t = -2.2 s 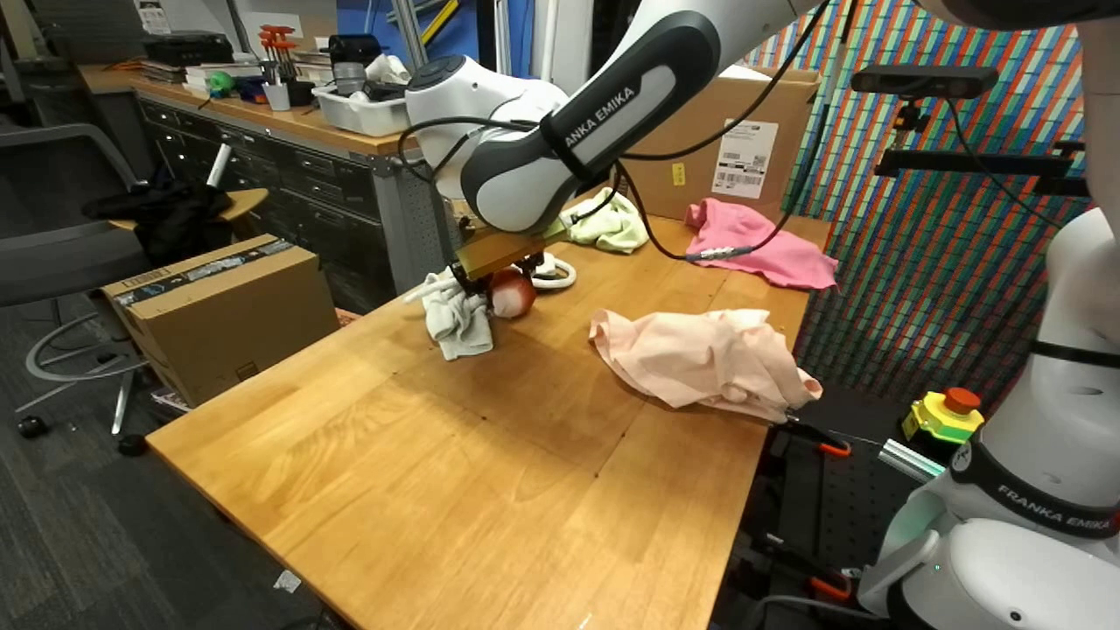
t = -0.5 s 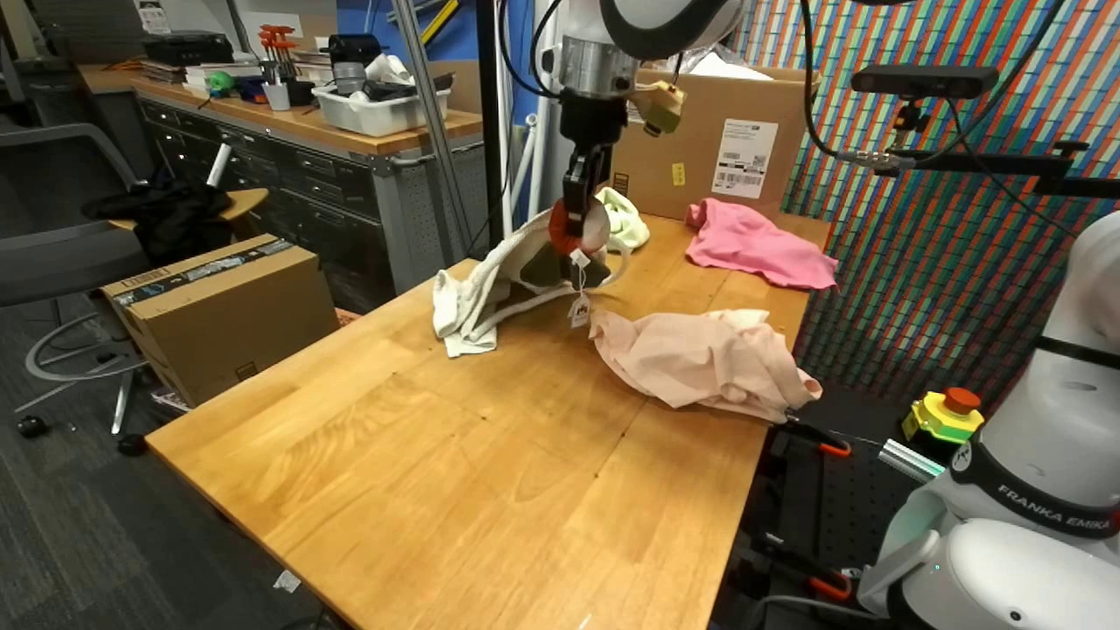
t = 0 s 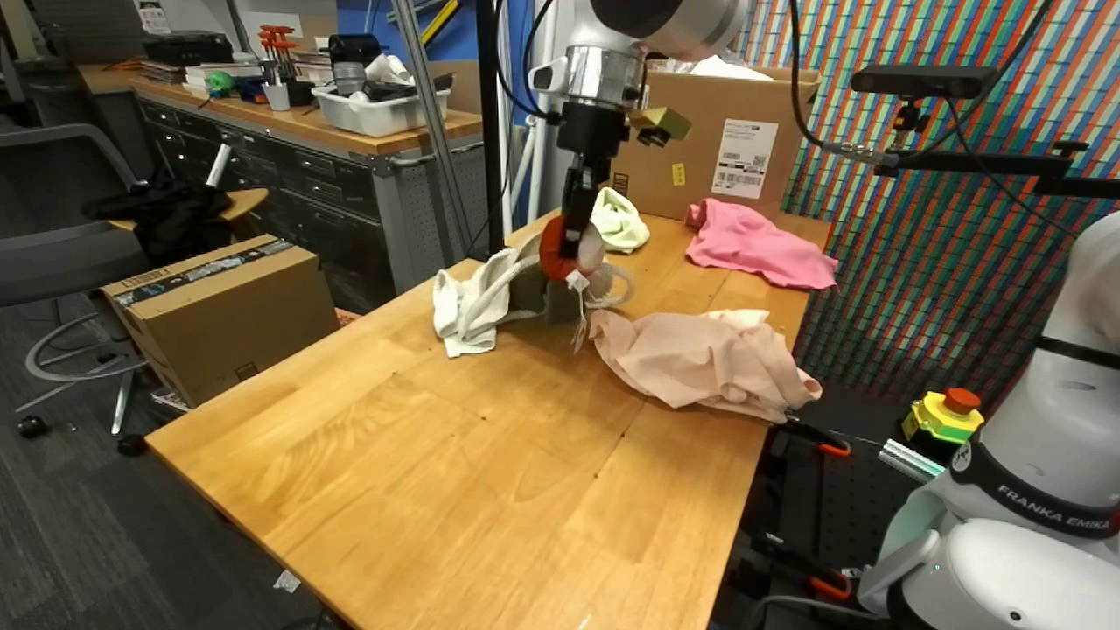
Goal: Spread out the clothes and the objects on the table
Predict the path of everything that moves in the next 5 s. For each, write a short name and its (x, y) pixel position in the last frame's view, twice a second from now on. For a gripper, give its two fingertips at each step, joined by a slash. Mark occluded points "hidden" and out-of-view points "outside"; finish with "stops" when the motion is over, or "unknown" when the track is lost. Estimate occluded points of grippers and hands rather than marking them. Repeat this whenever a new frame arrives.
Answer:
red plush radish with green leaves: (560, 266) (507, 328) (483, 372) (472, 409) (486, 433) (495, 456) (504, 469) stops
white towel: (490, 297) (500, 314) (495, 329) (489, 345) (480, 362) (475, 372) (477, 380) (474, 380) (470, 364) (473, 350) (477, 337)
white rope: (560, 294) (535, 328) (522, 358) (513, 385) (513, 404) (514, 410) stops
gripper: (568, 253)/(569, 256) (508, 331)/(512, 334) (467, 384)/(473, 385) (477, 418)/(485, 417) (497, 437)/(506, 434) (490, 443)/(515, 435) (473, 420)/(518, 405) (475, 379)/(516, 380) (444, 340)/(481, 360) (435, 303)/(468, 338) (453, 283)/(480, 323)

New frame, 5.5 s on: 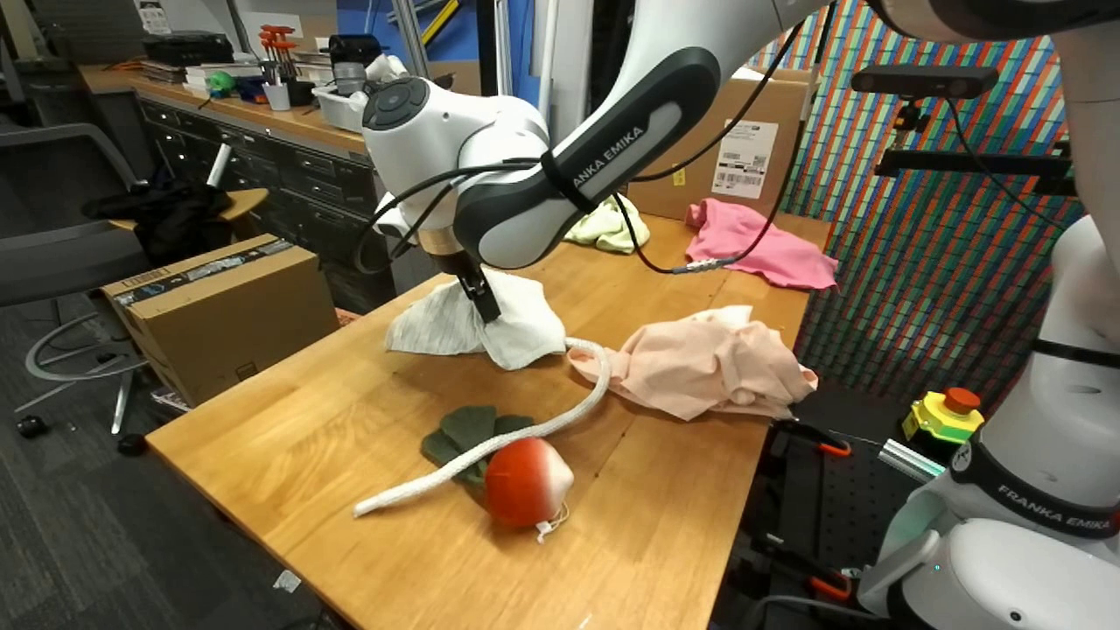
white towel: (481, 322) (472, 305) (467, 291) stops
gripper: (466, 277)/(490, 316) (458, 256)/(474, 300) (461, 239)/(470, 284) (456, 224)/(458, 270) (455, 241)/(455, 286) (482, 244)/(473, 292) (504, 271)/(475, 315) (520, 296)/(482, 335) (528, 304)/(484, 338) (552, 300)/(504, 328) (572, 302)/(527, 328)

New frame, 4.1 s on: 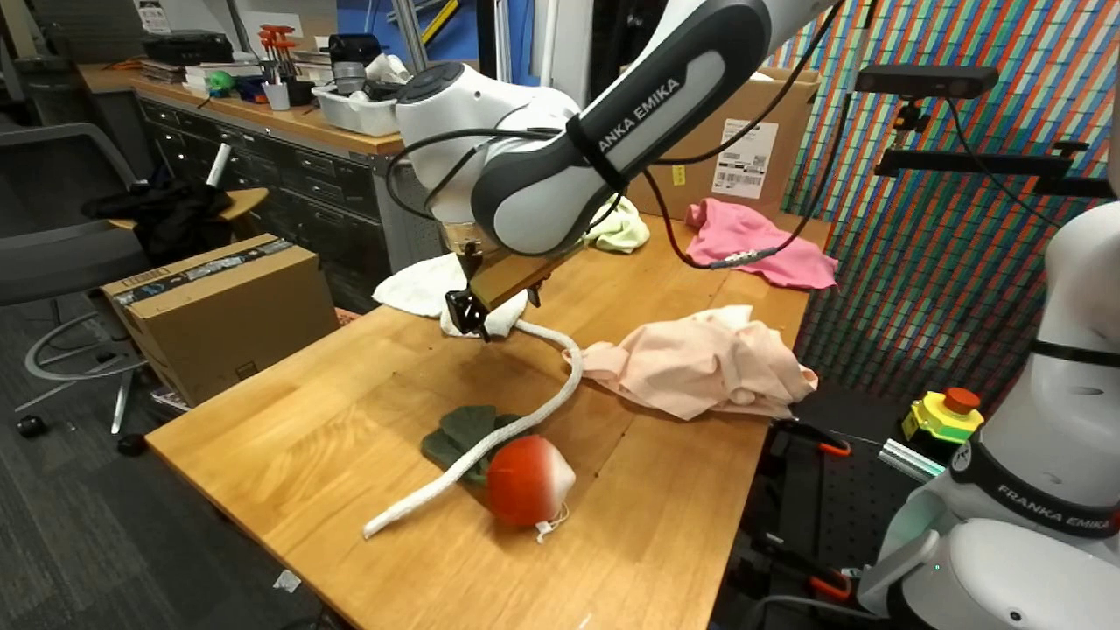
white towel: (459, 290) (459, 290) (459, 290) (459, 290) (459, 290) (459, 290) (459, 290) (459, 290) (460, 289) (464, 282) (472, 264)
white rope: (497, 397) (497, 397) (497, 397) (497, 397) (497, 397) (497, 397) (497, 397) (497, 397) (501, 390) (512, 363) (522, 324)
gripper: (532, 304)/(487, 337) (560, 300)/(513, 327) (574, 301)/(530, 326) (570, 301)/(530, 324) (555, 306)/(519, 332) (554, 310)/(519, 337) (543, 318)/(521, 335) (531, 324)/(527, 327) (539, 305)/(535, 309) (549, 262)/(544, 266) (551, 217)/(546, 220)

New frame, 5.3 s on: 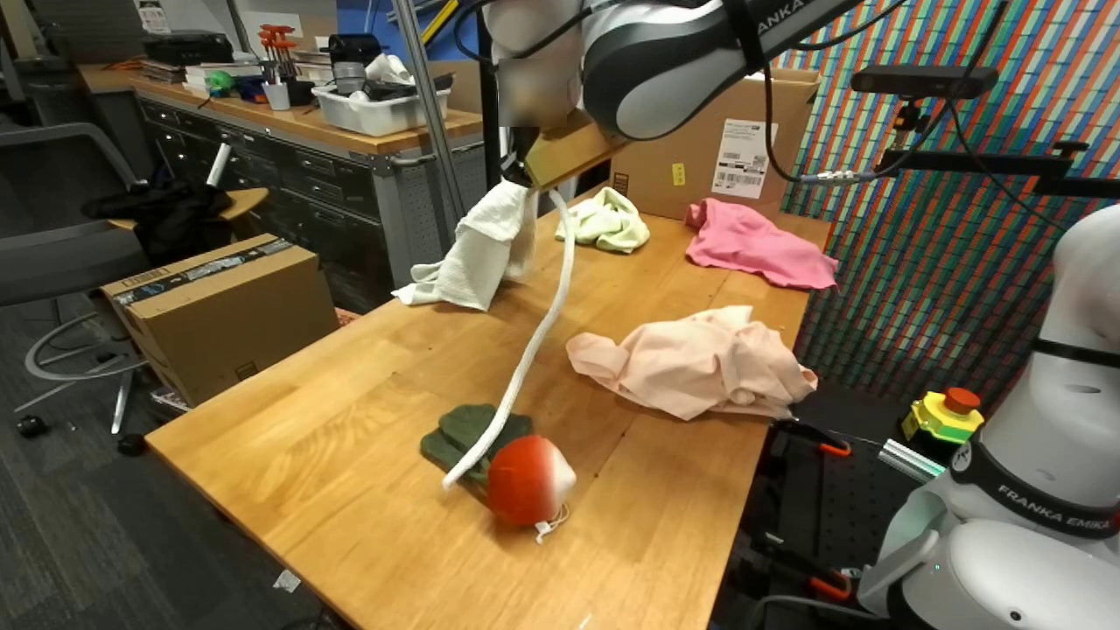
white rope: (527, 303) (527, 250) (515, 196) (512, 164) (504, 157) (456, 184) (420, 199) (387, 210) (353, 222) (357, 255) (357, 299)
gripper: (549, 187)/(543, 190) (536, 130)/(530, 134) (526, 79)/(520, 82) (529, 40)/(523, 43) (510, 27)/(503, 30) (451, 47)/(444, 51) (398, 73)/(393, 79) (354, 69)/(349, 74) (328, 86)/(322, 91) (321, 135)/(317, 142) (330, 175)/(328, 181)

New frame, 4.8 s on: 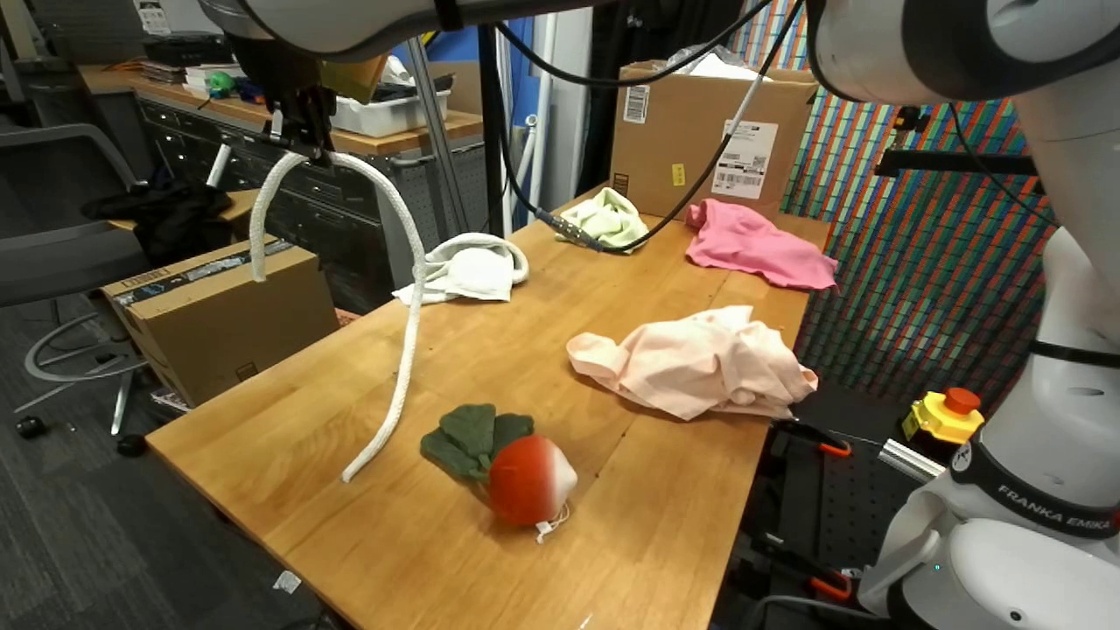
white rope: (359, 275) (354, 335) (350, 388) (345, 385) (340, 376) (335, 368) (348, 405) (358, 411) (359, 411) (326, 403) (299, 373)
gripper: (326, 152)/(323, 159) (323, 230)/(322, 236) (310, 281)/(310, 288) (303, 280)/(303, 286) (292, 267)/(290, 274) (294, 250)/(291, 256) (312, 285)/(310, 291) (328, 299)/(328, 305) (329, 306)/(330, 311) (293, 293)/(291, 299) (251, 265)/(245, 269)

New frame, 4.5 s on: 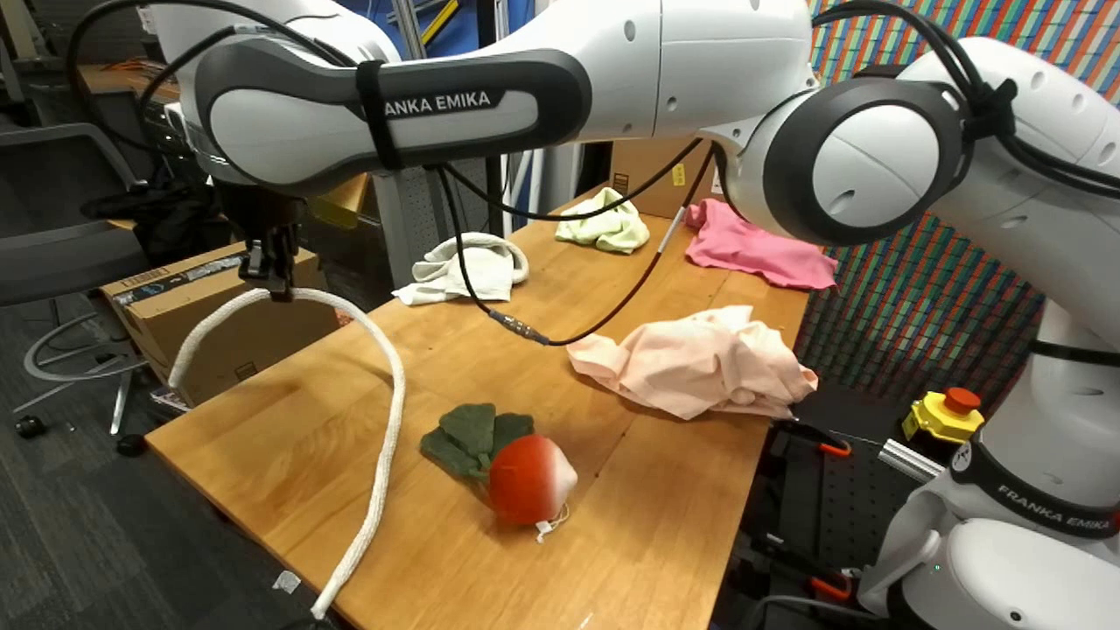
white rope: (324, 403) (297, 371) (270, 340) (268, 331) (293, 367) (311, 405) (315, 409) (345, 413) (351, 415) stops
gripper: (289, 292)/(287, 297) (249, 262)/(243, 267) (215, 206)/(207, 210) (224, 185)/(216, 188) (277, 250)/(271, 254) (302, 278)/(298, 283) (315, 294)/(313, 299) (350, 317)/(351, 321) (354, 330)/(357, 333) (378, 358)/(382, 361) (380, 358)/(383, 360)

